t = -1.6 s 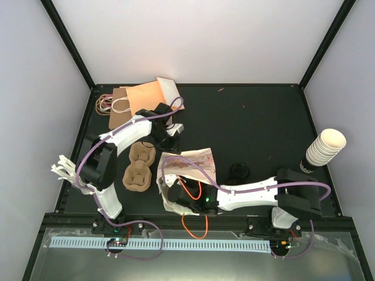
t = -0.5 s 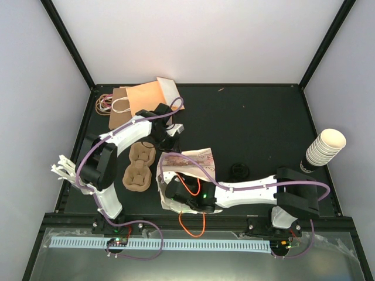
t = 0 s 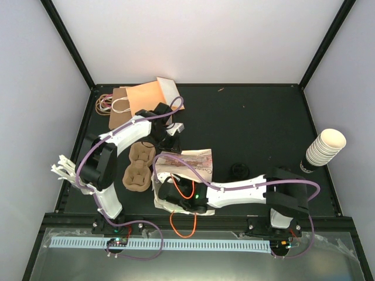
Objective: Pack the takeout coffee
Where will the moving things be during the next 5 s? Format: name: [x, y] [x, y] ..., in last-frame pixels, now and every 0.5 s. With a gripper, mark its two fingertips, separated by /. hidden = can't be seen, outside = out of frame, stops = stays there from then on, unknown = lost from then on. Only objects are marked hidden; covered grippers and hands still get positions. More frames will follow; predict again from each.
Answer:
printed paper bag with orange handles: [183, 182] [188, 181] [193, 181] [198, 183] [197, 183] [197, 178] [196, 171] [196, 165] [196, 159] stops
left gripper: [178, 154]/[181, 153] [180, 156]/[183, 155] [181, 158]/[184, 156] [180, 160]/[183, 158] [179, 158]/[182, 156] [173, 154]/[176, 152] [167, 154]/[170, 152] [165, 159]/[166, 156] [163, 164]/[163, 160] [163, 163]/[163, 160] [165, 160]/[165, 157]
right gripper: [170, 169]/[185, 166] [173, 169]/[189, 166] [177, 170]/[192, 167] [182, 176]/[197, 171] [182, 177]/[197, 172] [182, 176]/[197, 172] [182, 172]/[197, 169] [183, 165]/[197, 165] [183, 158]/[197, 160] stops

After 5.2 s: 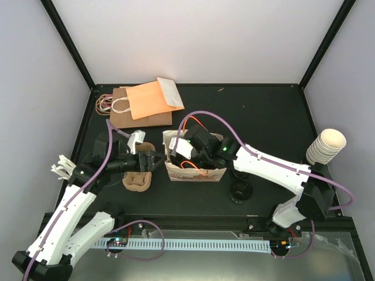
printed paper bag with orange handles: [195, 157] [195, 157] [196, 156] [197, 156] [195, 157] [192, 158] [192, 166] [193, 173] [192, 181] [192, 185] [194, 185]
left gripper: [166, 159]/[166, 156] [166, 148]/[166, 145] [171, 152]/[171, 149] [171, 150]/[171, 148] [165, 153]/[165, 151] [162, 153]/[162, 150] [169, 149]/[170, 146] [175, 144]/[177, 141] [182, 143]/[184, 140] [187, 147]/[189, 144] [185, 152]/[188, 149]
right gripper: [183, 161]/[198, 164] [184, 162]/[199, 164] [185, 162]/[199, 164] [185, 162]/[200, 164] [185, 162]/[200, 165] [185, 163]/[200, 165] [183, 166]/[198, 167] [182, 168]/[197, 168] [180, 171]/[195, 170] stops

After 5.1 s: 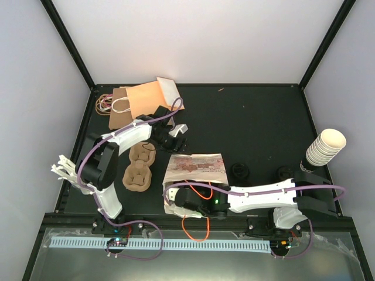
left gripper: [185, 153]/[188, 150] [187, 156]/[190, 154] [189, 157]/[191, 156] [189, 157]/[192, 155] [190, 156]/[192, 154] [191, 156]/[193, 154] stops

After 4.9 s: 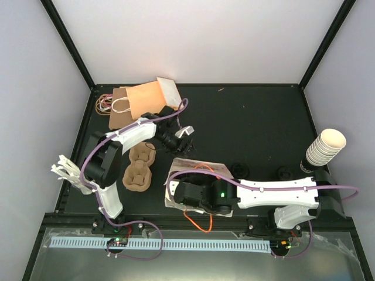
printed paper bag with orange handles: [199, 187] [193, 187] [194, 188] [194, 189] [194, 191] [194, 193] [194, 195] [195, 197] [197, 198] [197, 196] [195, 190]
left gripper: [192, 156]/[196, 154] [192, 157]/[196, 155] [195, 161]/[199, 158] [198, 164]/[201, 161] [199, 165]/[202, 162] [200, 165]/[202, 163] [200, 165]/[202, 163] [200, 166]/[202, 163] [199, 167]/[201, 165] [198, 167]/[201, 164] [198, 163]/[200, 160]
right gripper: [183, 176]/[199, 175] [179, 182]/[195, 182] [179, 183]/[194, 183] [178, 184]/[194, 184] [178, 186]/[193, 186] [178, 188]/[193, 188] [178, 190]/[193, 190] [180, 190]/[195, 190] [182, 189]/[197, 189] [182, 186]/[197, 185] [182, 179]/[197, 178]

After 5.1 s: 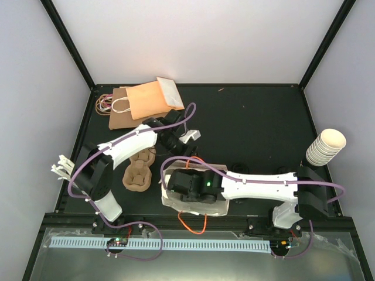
printed paper bag with orange handles: [195, 188] [196, 177] [197, 169] [197, 165] [197, 165] [196, 166] [195, 166] [194, 166] [193, 167] [194, 165] [195, 163]
left gripper: [197, 162]/[200, 159] [188, 132]/[189, 129] [175, 131]/[176, 128] [168, 133]/[168, 130] [165, 137]/[165, 134] [165, 138]/[165, 135] [166, 139]/[166, 136] [166, 140]/[166, 137] [166, 141]/[166, 138] [166, 142]/[166, 140] [170, 150]/[170, 147]
right gripper: [182, 177]/[197, 176] [184, 184]/[199, 187] [186, 177]/[200, 182] [186, 167]/[201, 171] [185, 168]/[200, 173] [185, 172]/[200, 177] [185, 173]/[199, 178] [184, 173]/[199, 177] [184, 174]/[198, 179] [185, 167]/[199, 172] [186, 164]/[200, 169]

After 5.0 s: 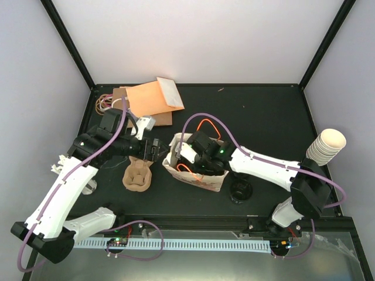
printed paper bag with orange handles: [195, 163] [197, 162] [199, 161] [199, 160] [199, 160] [199, 160] [200, 161] [202, 163] [202, 164] [202, 164] [205, 162]
left gripper: [170, 151]/[171, 148] [177, 146]/[178, 143] [183, 143]/[184, 140] [178, 145]/[181, 143] [175, 146]/[178, 144] [175, 146]/[178, 144] [175, 146]/[178, 144] [174, 146]/[177, 144] [174, 146]/[177, 144] [173, 145]/[176, 143] [173, 141]/[176, 139]
right gripper: [186, 164]/[200, 169] [188, 160]/[202, 166] [189, 157]/[203, 163] [189, 157]/[203, 163] [189, 157]/[203, 163] [189, 157]/[203, 163] [191, 158]/[205, 164] [194, 160]/[207, 165] [194, 156]/[207, 164] [193, 150]/[209, 161] [194, 145]/[211, 159]

